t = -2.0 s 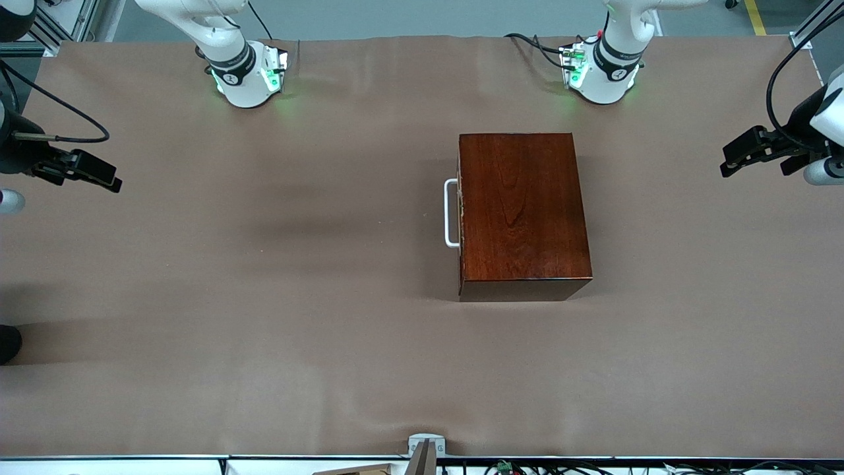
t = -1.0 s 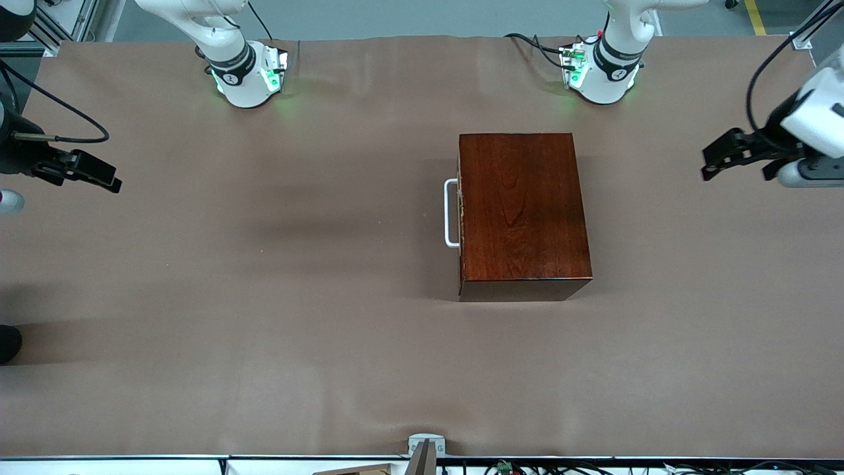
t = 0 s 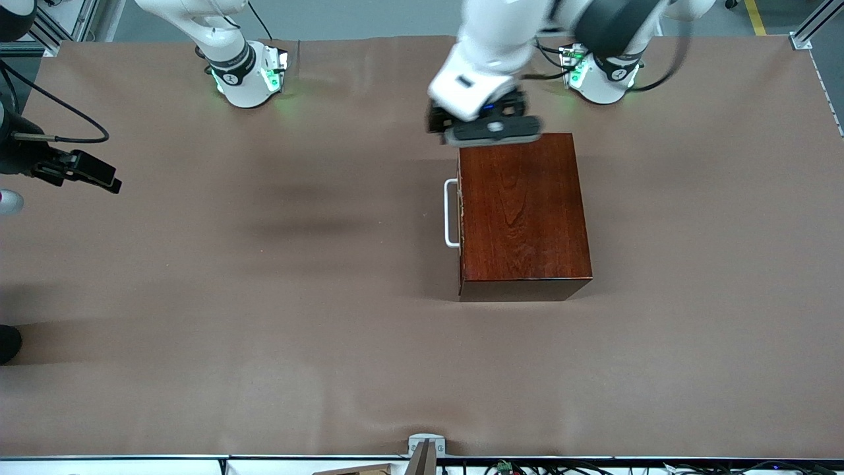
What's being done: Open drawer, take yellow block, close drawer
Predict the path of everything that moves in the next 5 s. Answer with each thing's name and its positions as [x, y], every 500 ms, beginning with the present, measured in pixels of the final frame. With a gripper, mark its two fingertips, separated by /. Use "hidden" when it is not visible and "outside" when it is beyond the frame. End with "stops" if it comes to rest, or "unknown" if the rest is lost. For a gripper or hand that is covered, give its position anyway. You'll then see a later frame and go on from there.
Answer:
wooden drawer with white handle: [513, 215] [513, 215] [513, 215] [513, 215] [513, 215] [508, 215] [504, 215] [491, 215] [484, 215] [478, 215] [472, 215]
robot's left gripper: [442, 141]/[492, 138] [399, 171]/[442, 170] [404, 195]/[442, 192] [415, 208]/[451, 204] [412, 214]/[448, 210] [407, 218]/[443, 214] [402, 217]/[439, 214] [389, 216]/[426, 214] [381, 216]/[418, 215] [378, 214]/[415, 214] [373, 213]/[410, 213]
robot's right gripper: [65, 181]/[118, 188] [65, 181]/[117, 188] [65, 181]/[117, 188] [65, 182]/[117, 189] [65, 182]/[117, 189] [65, 182]/[117, 189] [65, 182]/[117, 189] [65, 182]/[117, 189] [63, 182]/[115, 189] [67, 194]/[118, 201] [75, 199]/[125, 206]

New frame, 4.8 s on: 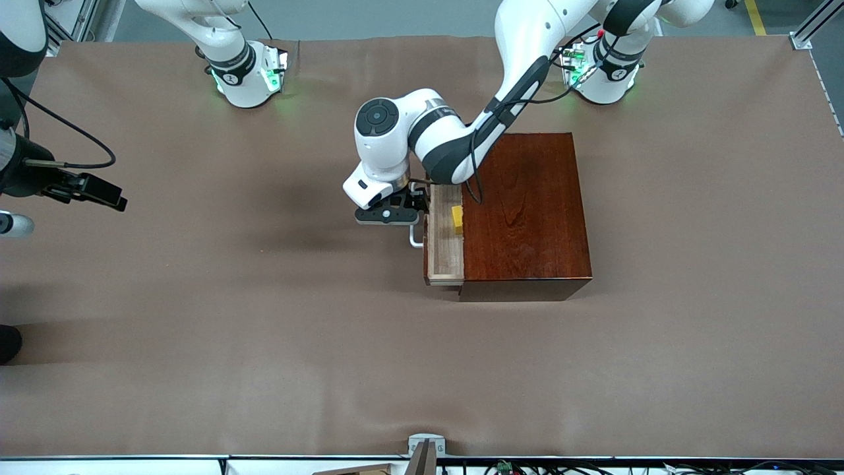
wooden drawer with white handle: [477, 215] [467, 215] [456, 215] stops
yellow block: [463, 219] [452, 219] [442, 219] stops
robot's left gripper: [377, 213]/[413, 214] [366, 212]/[403, 213] [354, 210]/[391, 212] [340, 205]/[378, 209] [374, 198]/[417, 194] [518, 174]/[570, 175] [643, 176]/[698, 174] [687, 186]/[740, 181] [707, 190]/[761, 186] [714, 191]/[769, 187] [714, 191]/[768, 187]
robot's right gripper: [73, 198]/[123, 206] [79, 202]/[129, 209] [80, 207]/[129, 214] [96, 214]/[143, 220] [162, 229]/[208, 229] [206, 240]/[251, 236] [262, 238]/[304, 215] [352, 220]/[386, 189] [384, 226]/[409, 191] [399, 242]/[414, 204] [402, 244]/[414, 207]

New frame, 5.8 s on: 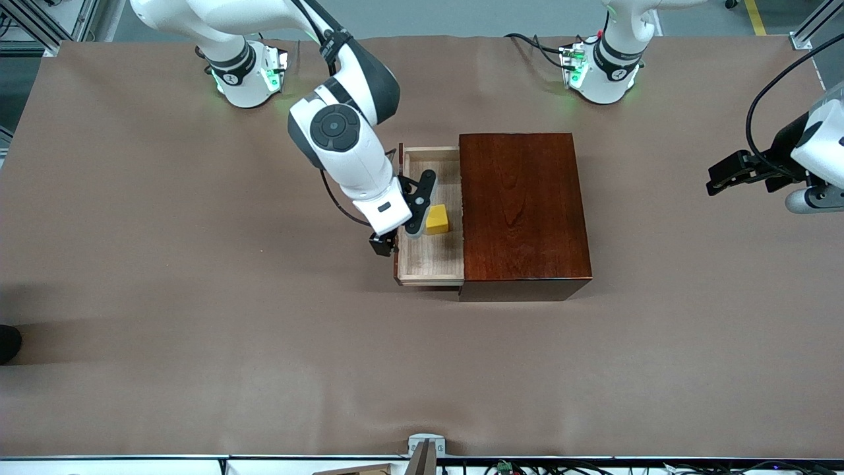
yellow block: [435, 219] [435, 219] [435, 219] [435, 219] [435, 219] [433, 225] [377, 235] [275, 272] [210, 296] [182, 288] [186, 286]
robot's left gripper: [712, 191]/[766, 187] [712, 191]/[767, 187] [711, 191]/[766, 187] [710, 191]/[765, 187] [710, 191]/[764, 188] [710, 191]/[764, 188] [703, 190]/[757, 188] [656, 180]/[711, 184] [568, 147]/[621, 163] [474, 109]/[516, 140] [412, 127]/[436, 168]
robot's right gripper: [395, 248]/[407, 211] [395, 254]/[403, 216] [423, 236]/[423, 200] [435, 231]/[434, 195] [440, 226]/[439, 205] [437, 233]/[436, 212] [387, 239]/[391, 215] [262, 289]/[276, 265] [202, 306]/[222, 290] [169, 291]/[193, 287] [177, 291]/[198, 292]

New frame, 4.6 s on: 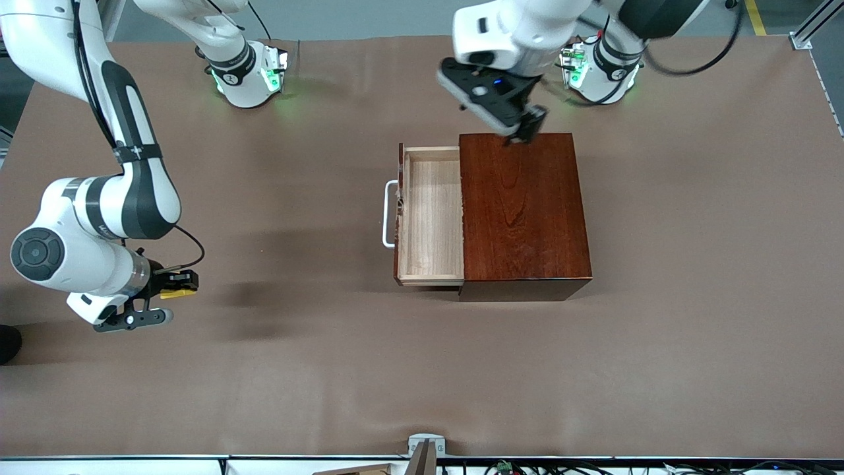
wooden drawer with white handle: [451, 215] [451, 215] [451, 215] [451, 215] [451, 215] [460, 215] [476, 215] [488, 215] [501, 215] [513, 215] [513, 215]
yellow block: [179, 286] [187, 286] [199, 291] stops
robot's left gripper: [465, 110]/[504, 143] [409, 131]/[432, 172] [391, 166]/[399, 204] [382, 193]/[385, 228] [386, 205]/[389, 239] [394, 206]/[398, 240] [409, 201]/[413, 236] [431, 194]/[434, 229] [453, 194]/[458, 229] [436, 201]/[451, 234] [438, 204]/[483, 213]
robot's right gripper: [169, 290]/[193, 287] [178, 290]/[199, 291] [193, 292]/[212, 295] [189, 290]/[220, 296] [187, 291]/[221, 296] [160, 274]/[200, 278] [104, 241]/[152, 241] [71, 206]/[122, 207] [61, 178]/[110, 185] stops

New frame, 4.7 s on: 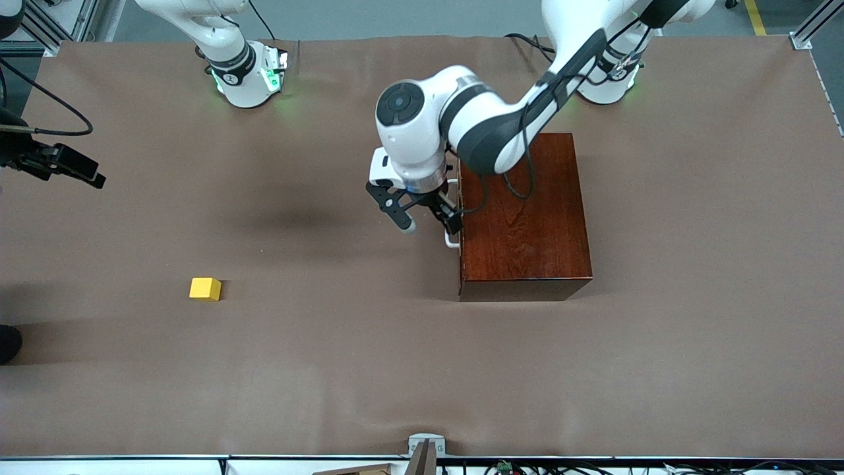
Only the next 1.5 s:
robot's left gripper: [425, 203]/[451, 230] [484, 209]/[536, 206] [598, 188]/[650, 170] [705, 180]/[758, 168]

